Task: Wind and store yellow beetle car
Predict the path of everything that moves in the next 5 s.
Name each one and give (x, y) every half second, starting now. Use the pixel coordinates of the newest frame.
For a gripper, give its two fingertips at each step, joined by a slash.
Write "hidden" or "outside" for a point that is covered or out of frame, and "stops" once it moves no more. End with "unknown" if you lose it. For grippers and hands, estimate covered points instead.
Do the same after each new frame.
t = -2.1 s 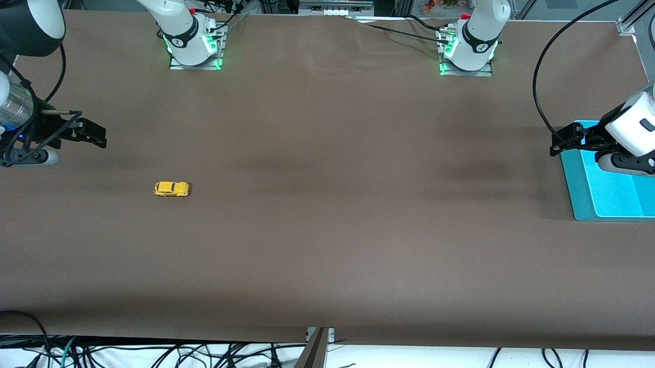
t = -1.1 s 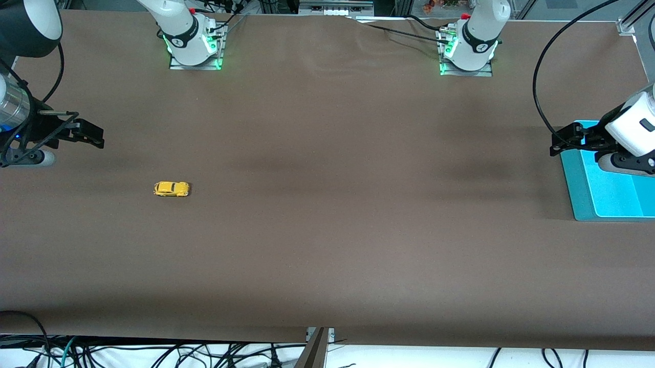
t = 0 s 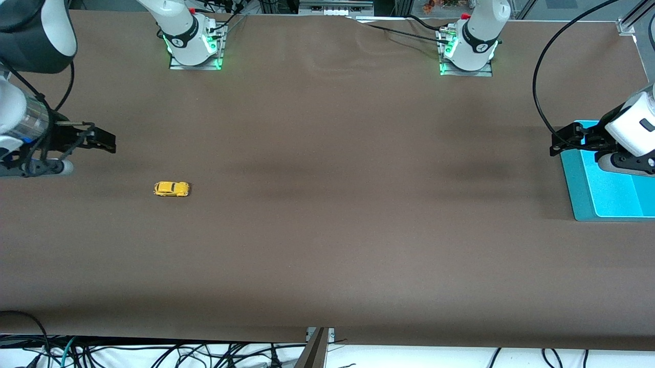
yellow toy beetle car: (172, 189) (172, 189) (172, 189) (172, 189) (172, 189) (172, 189) (172, 189) (171, 190) (167, 190) (148, 190) (109, 187)
robot's right gripper: (73, 151)/(113, 149) (110, 165)/(144, 158) (129, 194)/(153, 173) (149, 210)/(161, 183) (161, 211)/(168, 185) (162, 209)/(168, 184) (162, 207)/(167, 181) (166, 199)/(169, 179) (165, 195)/(167, 184) (142, 194)/(144, 184) (102, 191)/(105, 181)

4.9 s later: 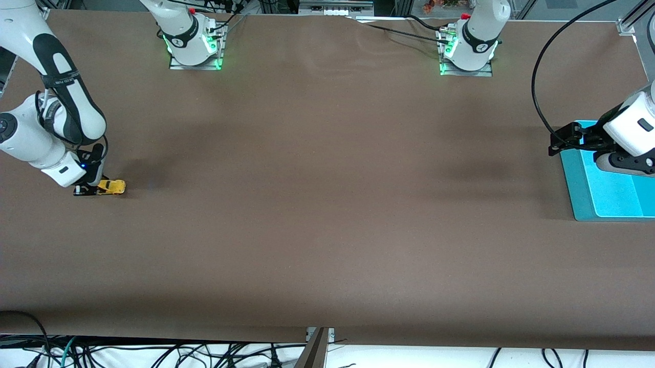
yellow toy beetle car: (108, 187) (111, 187) (197, 188) (314, 187) (453, 185) (523, 183) (540, 181) stops
robot's left gripper: (547, 152)/(587, 158) (547, 152)/(587, 158) (547, 152)/(587, 158) (548, 153)/(588, 158) (544, 154)/(582, 159) (546, 160)/(578, 171) (547, 168)/(568, 191) (550, 172)/(558, 199) (547, 171)/(552, 197) (545, 167)/(548, 192) (547, 162)/(551, 188)
robot's right gripper: (103, 191)/(106, 181) (106, 193)/(109, 178) (104, 200)/(109, 176) (109, 205)/(115, 180) (107, 214)/(123, 189) (110, 212)/(132, 192) (115, 204)/(144, 193) (102, 186)/(137, 179) (57, 174)/(98, 168) (35, 155)/(79, 151) (45, 132)/(87, 131)

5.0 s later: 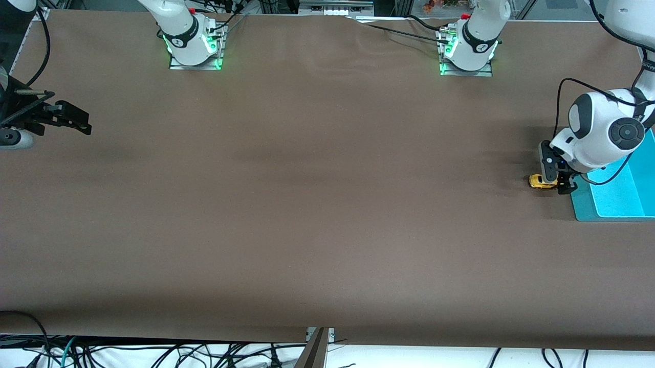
yellow toy beetle car: (545, 181) (545, 181) (545, 177) (557, 172) (607, 148) (619, 152) (612, 164) (605, 171) stops
robot's left gripper: (547, 163)/(551, 188) (541, 163)/(544, 188) (541, 171)/(543, 184) (552, 168)/(553, 179) (607, 141)/(610, 154) (620, 140)/(623, 153) (604, 162)/(607, 173) (625, 151)/(633, 176) (640, 128)/outside (571, 144)/(604, 162) (547, 145)/(588, 148)

